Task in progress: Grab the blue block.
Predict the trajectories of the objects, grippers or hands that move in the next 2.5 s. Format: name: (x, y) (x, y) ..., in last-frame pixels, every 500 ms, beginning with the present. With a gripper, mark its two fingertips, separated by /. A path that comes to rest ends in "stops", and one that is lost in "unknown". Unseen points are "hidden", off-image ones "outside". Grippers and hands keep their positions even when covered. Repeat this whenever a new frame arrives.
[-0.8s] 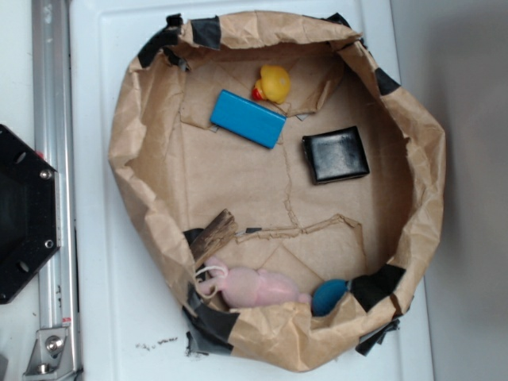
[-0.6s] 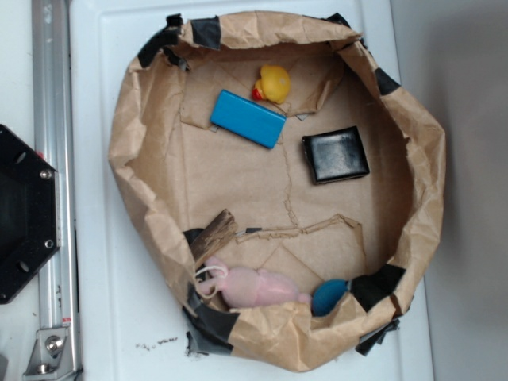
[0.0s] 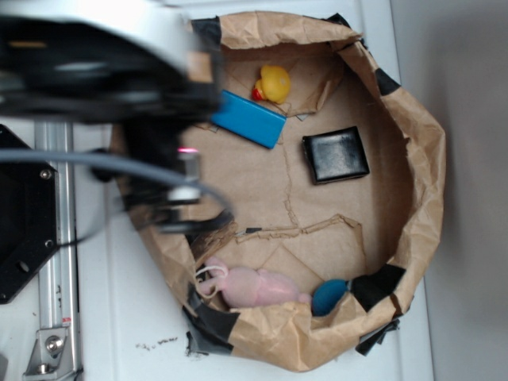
blue rectangular block: (248, 119) hidden hidden (237, 131) (239, 131) (227, 130)
black robot gripper: (163, 143)/(179, 52) (218, 155)/(239, 69) (237, 157)/(256, 86) (237, 151)/(249, 108) (245, 150)/(251, 113) (235, 150)/(241, 112)

